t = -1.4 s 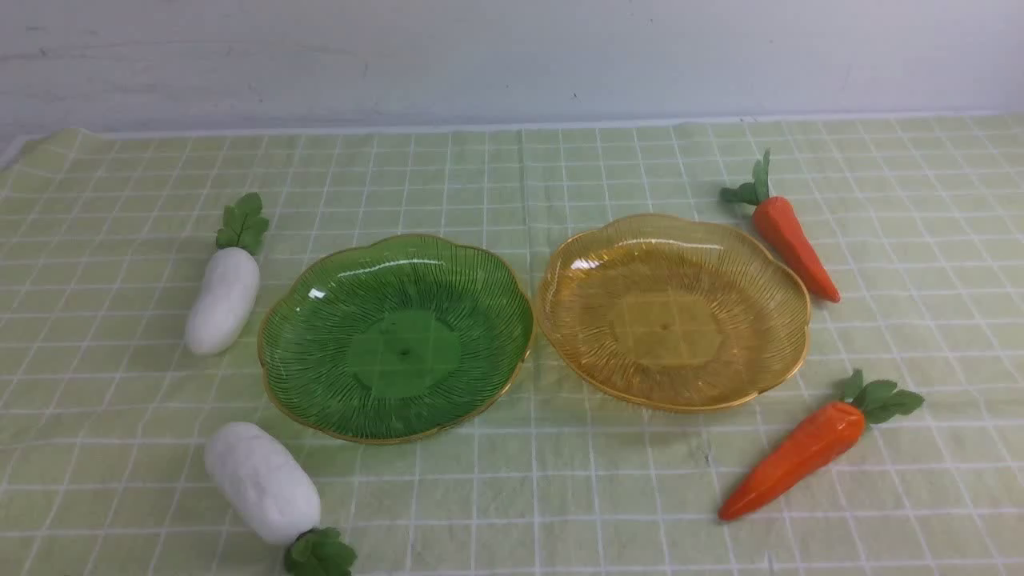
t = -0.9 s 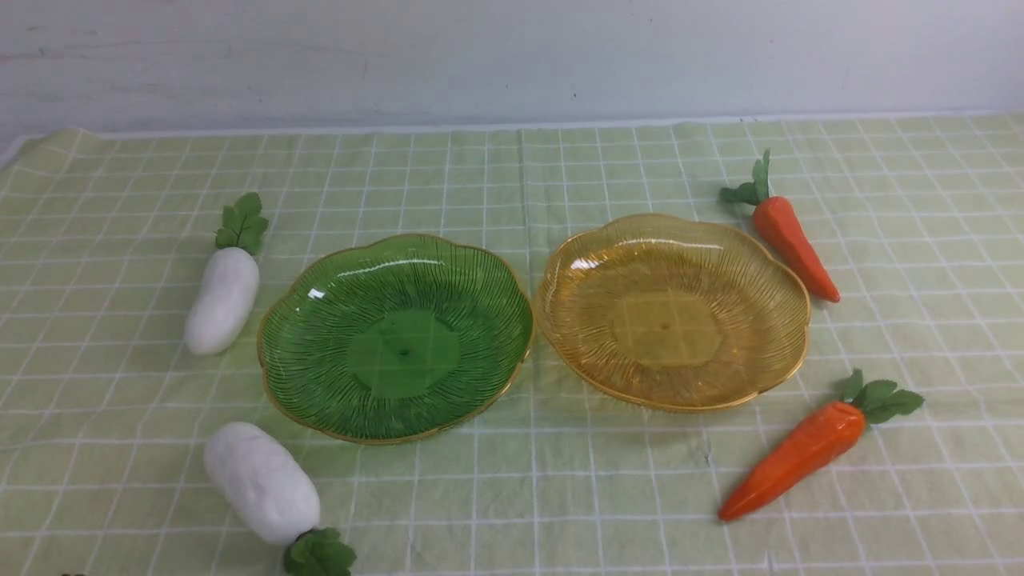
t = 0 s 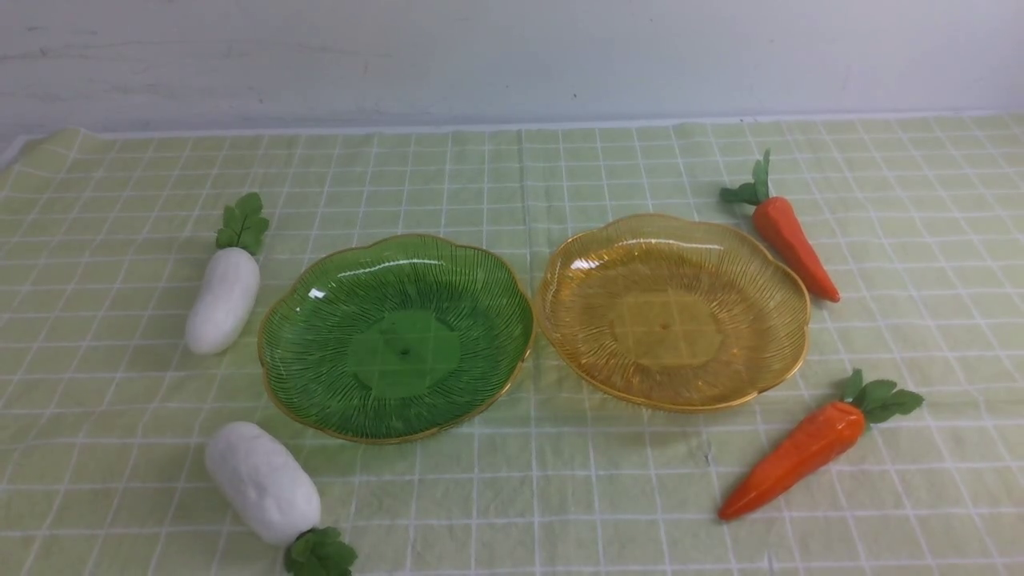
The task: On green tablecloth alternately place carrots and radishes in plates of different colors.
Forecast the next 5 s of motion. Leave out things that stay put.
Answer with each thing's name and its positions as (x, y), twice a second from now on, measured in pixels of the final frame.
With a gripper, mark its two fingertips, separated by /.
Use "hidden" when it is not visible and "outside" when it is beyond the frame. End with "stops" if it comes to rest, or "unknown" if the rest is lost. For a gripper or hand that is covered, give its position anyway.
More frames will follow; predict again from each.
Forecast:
white radish with green leaves: (274, 496) (274, 496) (274, 496) (266, 469) (248, 400) (252, 345) (342, 342) (379, 347) (363, 352) stops
white radish with green leaves: (227, 282) (227, 282) (227, 282) (227, 282) (227, 282) (227, 282) (227, 282) (227, 282) (227, 282) (295, 276) (408, 268)
robot's left gripper: outside (244, 508)/(244, 508) (236, 467)/(251, 464) (191, 486)/(279, 451) (228, 509)/(287, 481) (236, 271)/(300, 268) (317, 306)/(382, 304) (173, 217)/(177, 217) (183, 246)/(239, 249) (193, 275)/(239, 276) (425, 234)/(466, 236)
robot's right gripper: outside outside outside (954, 468)/(954, 468) (953, 466)/(953, 466) (931, 444)/(931, 444) (895, 445)/(895, 445) (896, 453)/(896, 453) (897, 458)/(897, 458) (902, 462)/(902, 462) (932, 457)/(932, 457)

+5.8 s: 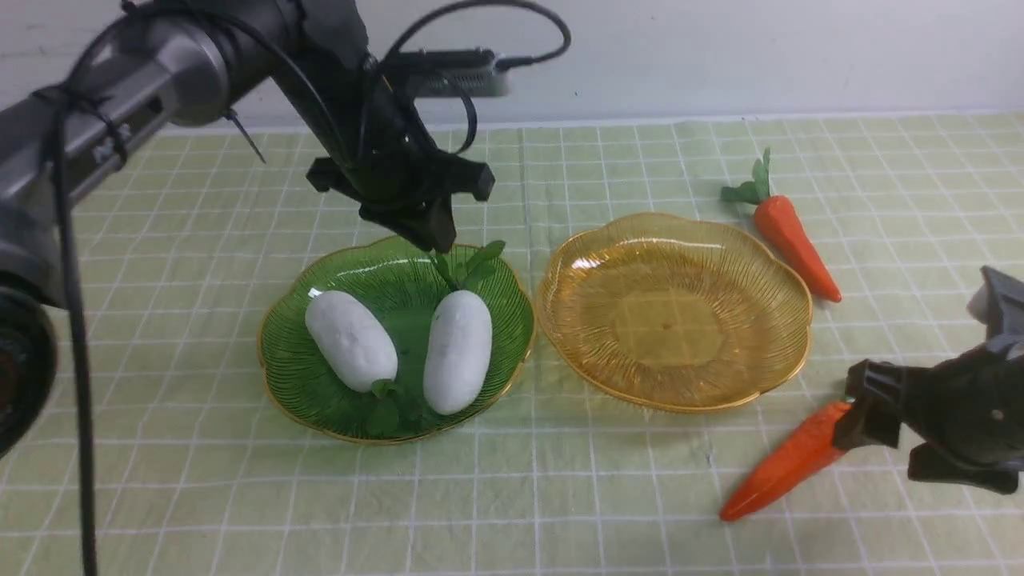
white radish with green leaves: (459, 336) (443, 333) stops
orange carrot with green leaves: (818, 443) (822, 442) (767, 317) (709, 256) (645, 292) (631, 299) stops
orange carrot with green leaves: (784, 232) (784, 232) (784, 232) (784, 232) (784, 232) (769, 235) (749, 239) (722, 269) (698, 310) stops
robot's left gripper: (438, 239)/(446, 240) (346, 241)/(346, 241) (337, 240)/(337, 240) (308, 269)/(308, 269) (223, 251)/(223, 251) (204, 238)/(204, 238) (197, 233)/(197, 233) (197, 233)/(197, 233) (201, 235)/(201, 235) (216, 238)/(216, 238) (232, 271)/(232, 271)
robot's right gripper: (844, 438)/(909, 464) (793, 425)/(870, 456) (843, 367)/(886, 382) (648, 242)/(687, 251) (693, 169)/(758, 163) (758, 239)/(810, 241) (813, 131)/(842, 134) (709, 273)/(739, 275) (755, 110)/(817, 111) outside outside

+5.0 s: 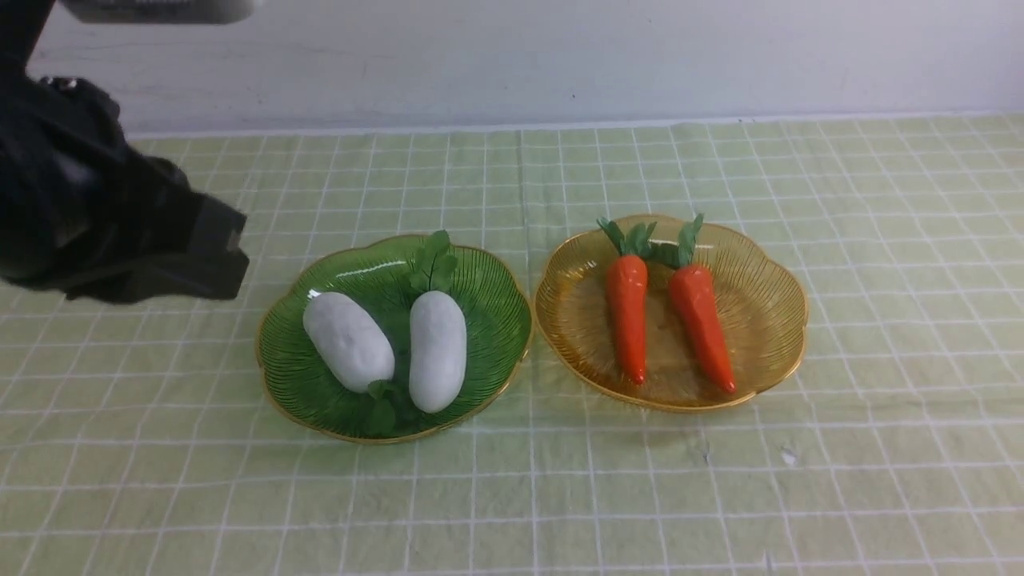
robot's left gripper: (232, 271)/(232, 271) (29, 457)/(29, 457) (33, 542)/(33, 542) (50, 538)/(50, 538) outside stops

